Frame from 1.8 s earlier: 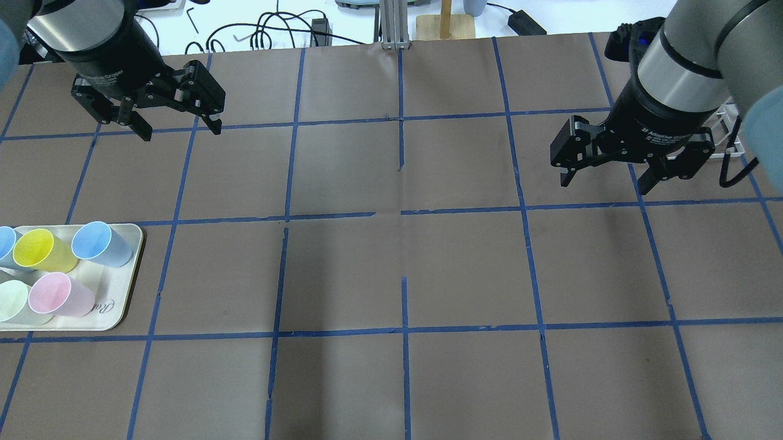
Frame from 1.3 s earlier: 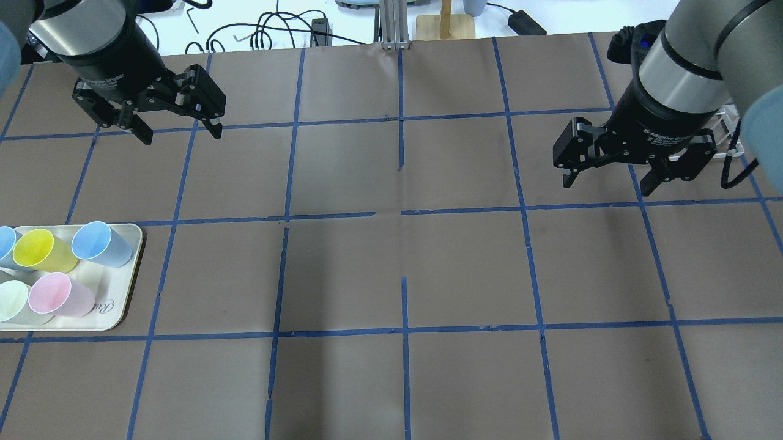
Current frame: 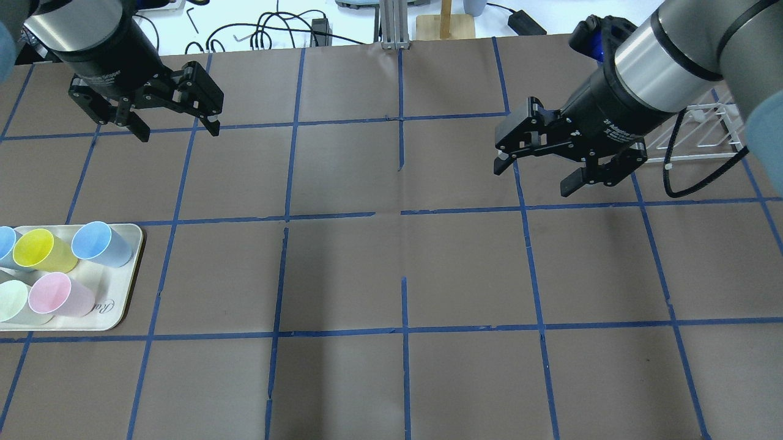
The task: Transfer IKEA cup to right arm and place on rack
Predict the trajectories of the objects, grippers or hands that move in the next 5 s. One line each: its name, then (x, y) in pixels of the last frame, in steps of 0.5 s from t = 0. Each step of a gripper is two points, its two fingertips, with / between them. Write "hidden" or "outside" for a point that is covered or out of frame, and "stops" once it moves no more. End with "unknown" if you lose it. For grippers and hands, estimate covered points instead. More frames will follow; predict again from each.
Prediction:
robot's left gripper: (150, 137)/(215, 132) (164, 138)/(228, 135) (163, 140)/(228, 138) (147, 142)/(210, 144) (111, 148)/(171, 150) (83, 150)/(141, 153) (54, 153)/(110, 158) outside/(49, 177) outside outside outside
robot's right gripper: (502, 171)/(563, 191) (470, 136)/(521, 171) (469, 71)/(502, 126) (460, 45)/(479, 109) (455, 40)/(458, 107) (452, 46)/(454, 110) (431, 59)/(436, 121) (410, 73)/(419, 133) (411, 72)/(419, 131) (413, 68)/(420, 121) (414, 64)/(418, 114)

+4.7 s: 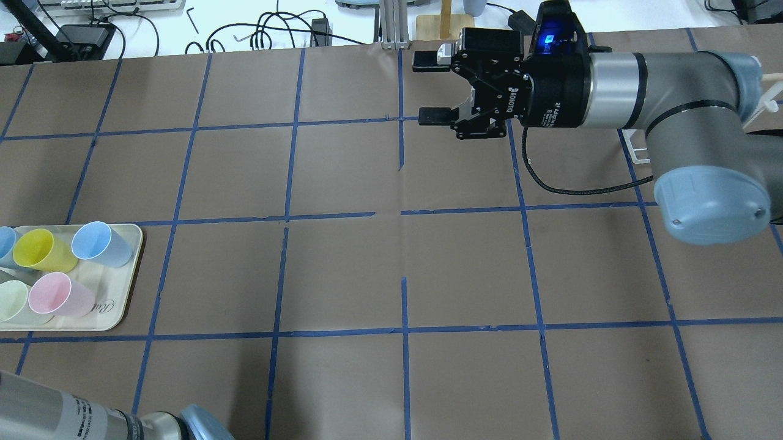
light blue cup: (7, 248) (7, 248) (7, 248) (7, 248) (7, 248) (6, 244) (4, 237) (2, 230) (16, 188) (71, 141) (152, 111)
robot's left gripper: outside outside outside outside outside outside outside outside outside (60, 149)/(60, 149) (148, 132)/(147, 131)

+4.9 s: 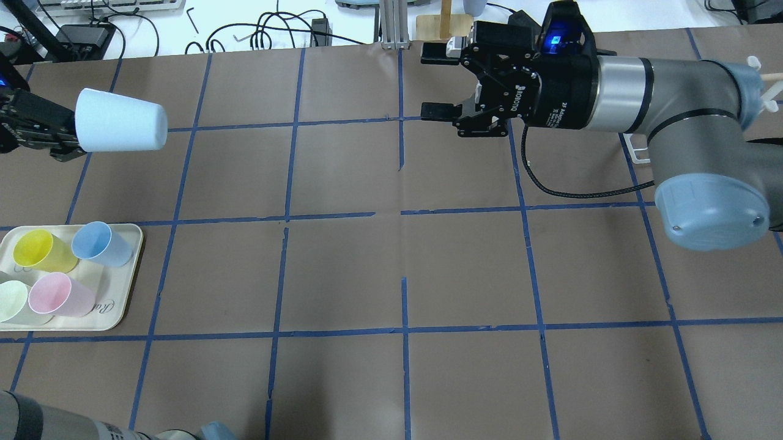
light blue cup: (120, 122) (243, 79) (303, 69) (323, 79) (339, 91) (346, 93) (349, 94) (348, 94) (346, 92) (342, 87) (350, 80)
robot's left gripper: (120, 136)/(119, 135) (242, 99)/(241, 98) (298, 89)/(298, 88) (322, 96)/(321, 95) (331, 105)/(331, 104) (340, 108)/(340, 107) (341, 108)/(341, 107) (342, 109)/(342, 109) (343, 111)/(343, 110) (343, 114)/(340, 103) (332, 119)/(322, 90)
robot's right gripper: (422, 55)/(421, 109) (420, 60)/(420, 116) (418, 60)/(417, 122) (417, 61)/(416, 123) (408, 50)/(408, 117) (385, 62)/(389, 127) (379, 63)/(383, 128) (374, 52)/(379, 113) (364, 53)/(370, 108) (363, 54)/(368, 103) (372, 46)/(376, 96)

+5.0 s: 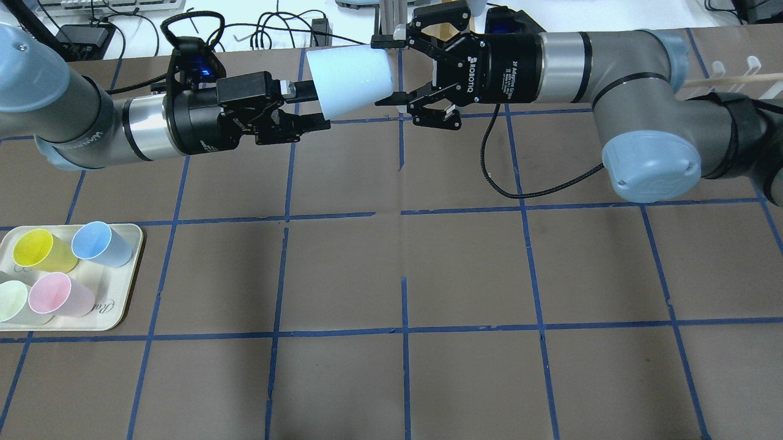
light blue cup: (350, 79) (378, 60) (410, 81) (455, 127) (537, 174) (616, 178) (677, 157) (697, 139) (717, 121) (717, 117) (715, 114)
robot's left gripper: (332, 119)/(321, 89) (306, 107)/(290, 69) (293, 111)/(278, 74) (269, 134)/(272, 100) (245, 165)/(275, 143) (251, 165)/(301, 152) (198, 157)/(260, 146) (196, 133)/(258, 120) (194, 128)/(256, 124) (185, 130)/(247, 129) (186, 132)/(248, 132)
robot's right gripper: (373, 46)/(376, 96) (400, 29)/(400, 80) (431, 26)/(433, 78) (467, 99)/(487, 137) (538, 162)/(575, 177) (603, 157)/(645, 161) (669, 140)/(711, 137) (700, 110)/(739, 106) (708, 103)/(744, 98) stops

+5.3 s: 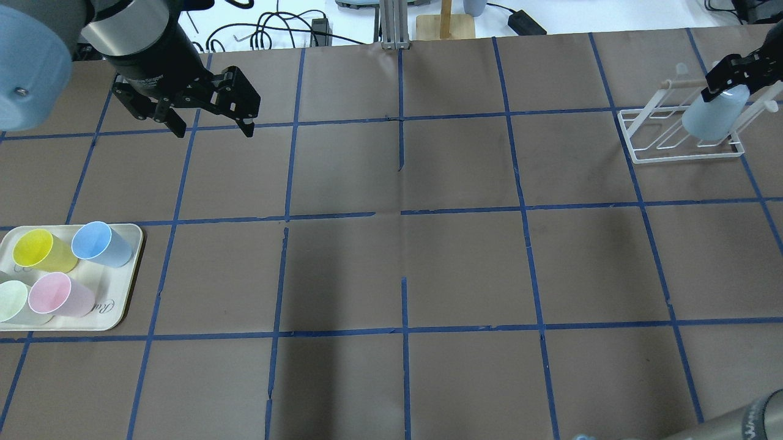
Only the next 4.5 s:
light blue cup: (714, 112) (705, 118) (697, 122) (691, 126) (686, 129) (683, 130) (683, 130) (683, 130) hidden hidden
robot's right gripper: (705, 97)/(739, 93) (696, 102)/(729, 98) (690, 108)/(721, 104) (684, 112)/(715, 108) (678, 112)/(712, 109) (679, 108)/(722, 104) (701, 108)/(752, 107) (679, 130)/(745, 133) (611, 185)/(683, 190) (577, 195)/(651, 199)

